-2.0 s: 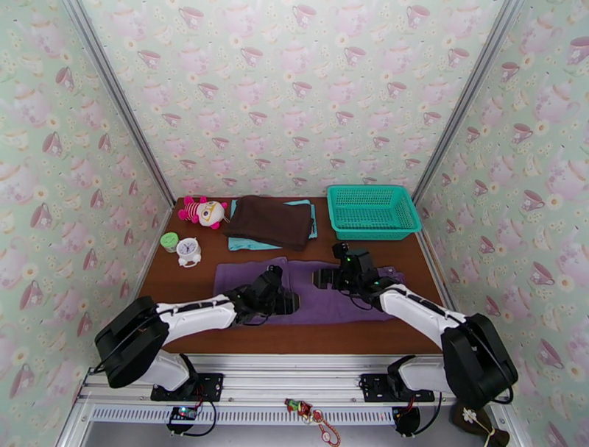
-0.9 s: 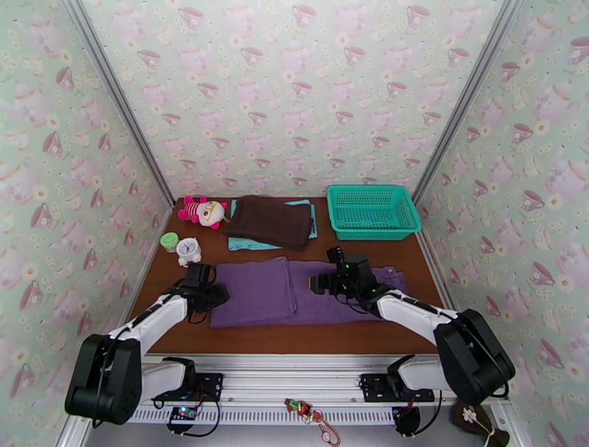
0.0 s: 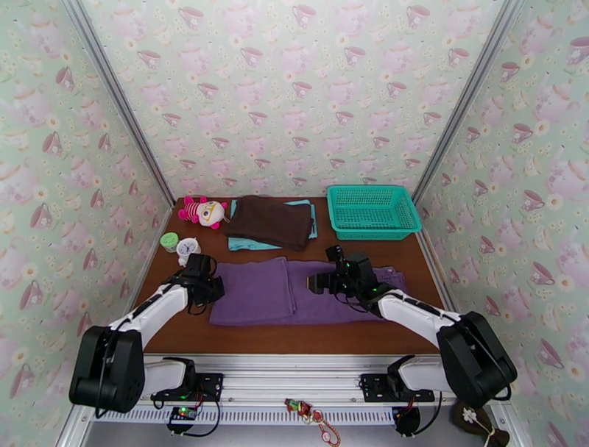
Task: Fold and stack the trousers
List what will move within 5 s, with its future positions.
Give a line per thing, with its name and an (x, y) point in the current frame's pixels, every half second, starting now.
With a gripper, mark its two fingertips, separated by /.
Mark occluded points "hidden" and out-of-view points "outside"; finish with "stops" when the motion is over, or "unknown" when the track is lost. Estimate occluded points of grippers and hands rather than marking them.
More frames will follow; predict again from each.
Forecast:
purple trousers: (306, 292) (269, 287) (249, 290) (263, 290) (275, 290) (281, 289) (284, 289) stops
left gripper: (223, 288)/(222, 292) (199, 257)/(199, 260) (196, 258)/(196, 262) (239, 265)/(238, 269) (278, 271)/(277, 275) (311, 276)/(310, 279) (323, 281)/(322, 285) (297, 281)/(296, 288) (271, 281)/(269, 291) (263, 282)/(261, 293) (264, 282)/(262, 293)
right gripper: (307, 279)/(309, 288) (311, 275)/(313, 284) (313, 275)/(315, 284) (320, 277)/(321, 287) (325, 280)/(326, 289) (325, 282)/(326, 289) (324, 282)/(325, 289) (318, 282)/(319, 290) (312, 282)/(314, 290) (314, 281)/(315, 287) (324, 275)/(325, 281)

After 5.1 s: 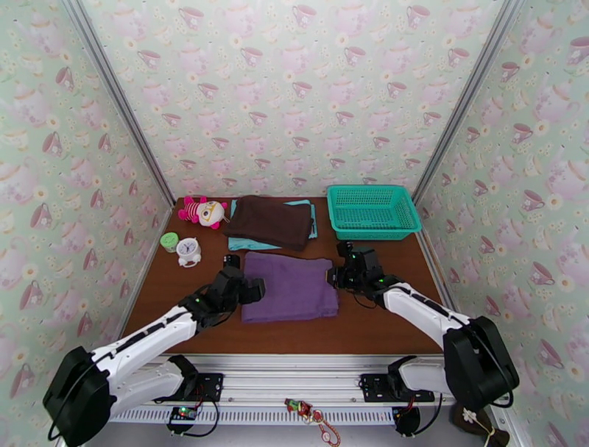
left gripper: (264, 282)/(262, 293) (268, 282)/(266, 293) (271, 282)/(270, 292) (274, 284)/(272, 293) (272, 292)/(270, 301) (271, 301)/(267, 309) (265, 296)/(261, 305) (257, 288)/(254, 297) (257, 284)/(254, 292) (263, 281)/(259, 289) (263, 285)/(262, 290)
right gripper: (327, 274)/(328, 280) (322, 271)/(324, 278) (318, 268)/(320, 276) (314, 265)/(316, 274) (313, 264)/(315, 273) (311, 263)/(313, 272) (309, 271)/(311, 279) (307, 280)/(309, 289) stops

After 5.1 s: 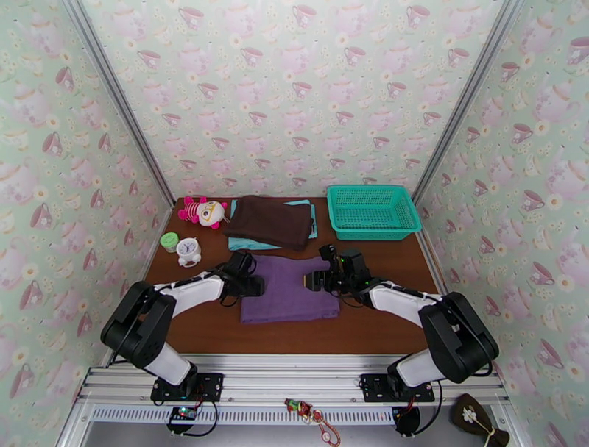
purple trousers: (289, 289) (298, 281) (307, 268) (305, 238) (281, 223) (274, 221) (268, 215) stops
left gripper: (263, 286)/(262, 290) (280, 264)/(279, 267) (296, 240)/(295, 243) (300, 211)/(299, 215) (264, 195)/(263, 199) (254, 193)/(253, 197) (249, 188)/(248, 195) (241, 201)/(243, 211) (221, 225)/(233, 231) (200, 249)/(222, 251) (196, 253)/(220, 253)
right gripper: (304, 278)/(306, 286) (311, 274)/(312, 282) (318, 270)/(318, 279) (321, 269)/(322, 278) (318, 272)/(319, 282) (314, 273)/(315, 282) (312, 274)/(313, 283) (318, 272)/(324, 280) (338, 267)/(358, 272) (358, 261)/(391, 265) (362, 258)/(398, 261)

